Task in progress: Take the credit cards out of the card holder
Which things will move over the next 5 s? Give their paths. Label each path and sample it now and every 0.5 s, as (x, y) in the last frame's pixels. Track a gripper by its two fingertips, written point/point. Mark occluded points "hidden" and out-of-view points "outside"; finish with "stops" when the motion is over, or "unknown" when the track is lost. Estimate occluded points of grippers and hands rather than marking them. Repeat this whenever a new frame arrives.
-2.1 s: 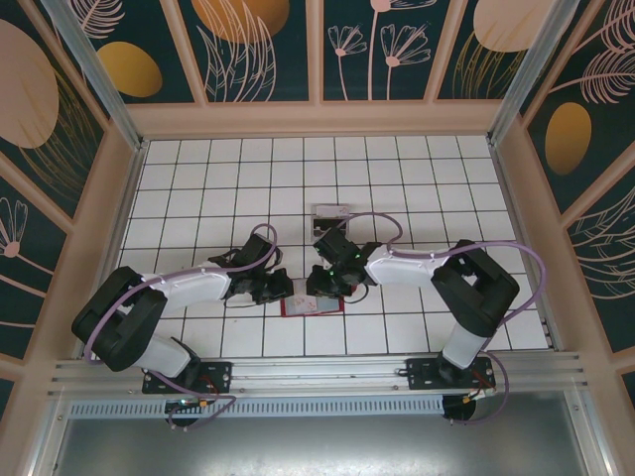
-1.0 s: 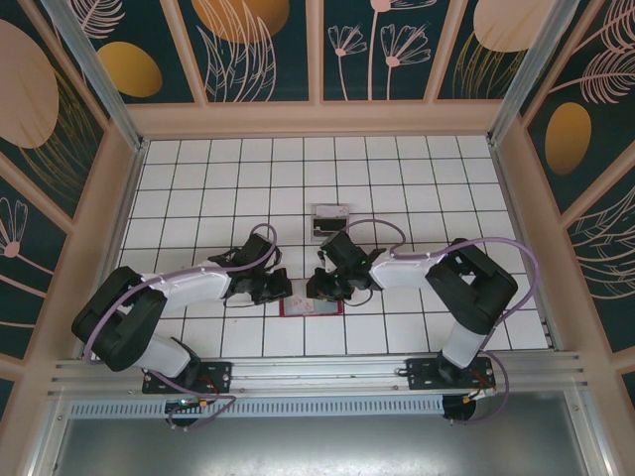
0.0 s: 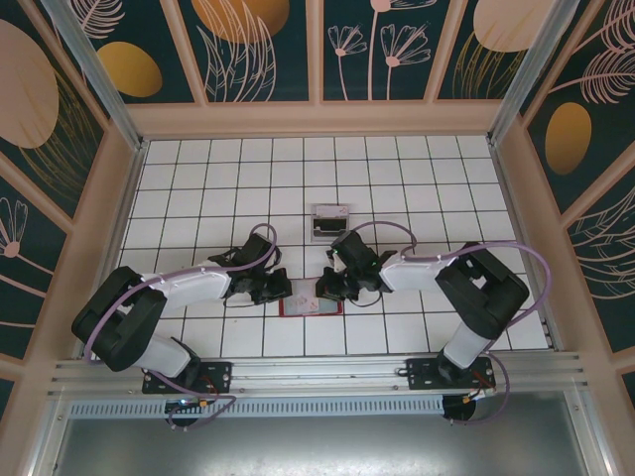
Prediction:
pale pink credit card: (309, 297) (313, 286) (317, 276) (324, 267) (334, 257) hidden hidden (330, 207) stops
robot's left gripper: (288, 294)/(290, 293) (288, 294)/(290, 293) (286, 291)/(292, 290) (284, 288)/(291, 286) (283, 287)/(290, 286) (282, 285)/(289, 283) stops
robot's right gripper: (317, 295)/(318, 295) (325, 293)/(325, 293) (327, 284)/(327, 284) (331, 266)/(331, 266) (349, 261)/(349, 261) (350, 233)/(350, 232) (340, 205)/(340, 205) (335, 204)/(335, 203) (334, 208)/(334, 208) (333, 214)/(333, 209) (334, 208)/(334, 199)

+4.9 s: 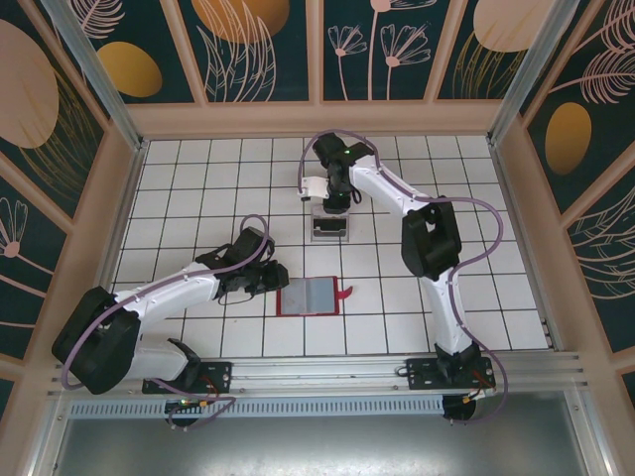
robot's left gripper: (279, 282)/(286, 280) (277, 281)/(284, 279) (279, 279)/(285, 277) (281, 275)/(287, 274) (282, 273)/(289, 271) (279, 275)/(286, 274) (258, 273)/(264, 270) (249, 275)/(255, 272) stops
robot's right gripper: (333, 209)/(333, 200) (331, 200)/(333, 193) (322, 217)/(326, 216) (311, 231)/(315, 231) (300, 258)/(303, 258) (300, 272)/(304, 272) (293, 289)/(297, 289) (282, 295)/(287, 295) (279, 296)/(287, 296) (281, 295)/(291, 295) (289, 294)/(302, 293)

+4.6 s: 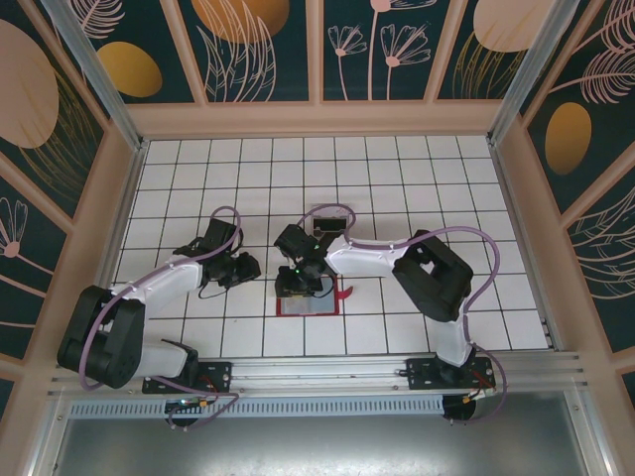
robot's left gripper: (250, 275)/(256, 272) (251, 275)/(257, 272) (251, 274)/(258, 272) (255, 269)/(261, 266) (275, 278)/(279, 277) (284, 286)/(287, 285) (284, 294)/(286, 294) stops
robot's right gripper: (283, 295)/(293, 295) (292, 294)/(305, 293) (299, 295)/(315, 291) (316, 294)/(335, 288) (332, 290)/(351, 288) (308, 289)/(320, 289) (296, 289)/(305, 290) (297, 292)/(306, 294) (301, 293)/(310, 295) (304, 295)/(311, 296) (306, 295)/(310, 296)

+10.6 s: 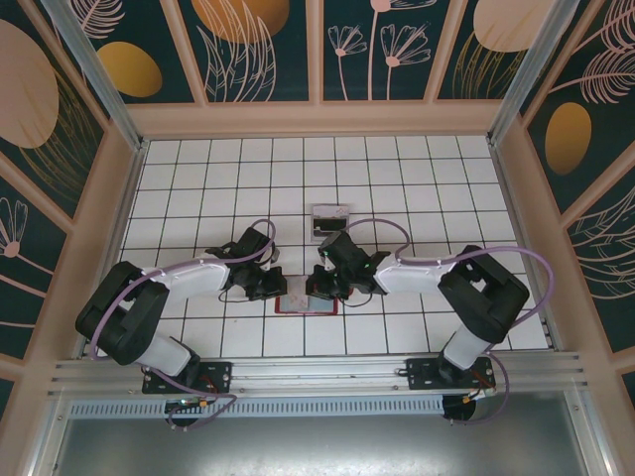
pale pink credit card: (298, 294) (315, 288) (324, 275) (331, 255) (337, 236) (334, 213) stops
robot's left gripper: (282, 293)/(285, 293) (282, 293)/(285, 293) (282, 293)/(285, 293) (279, 289)/(283, 288) (278, 285)/(281, 284) (277, 283)/(281, 282) (277, 283)/(280, 282) (276, 284)/(280, 283) (274, 283)/(279, 282) (240, 250)/(272, 242) (184, 221)/(219, 211)
robot's right gripper: (308, 292)/(308, 292) (319, 287)/(319, 287) (327, 275)/(328, 275) (337, 246)/(338, 246) (344, 238)/(344, 238) (341, 212)/(341, 211) (335, 201)/(335, 200) (334, 209)/(334, 209) (332, 207)/(332, 196) (344, 203)/(360, 171) (403, 219)/(437, 212)

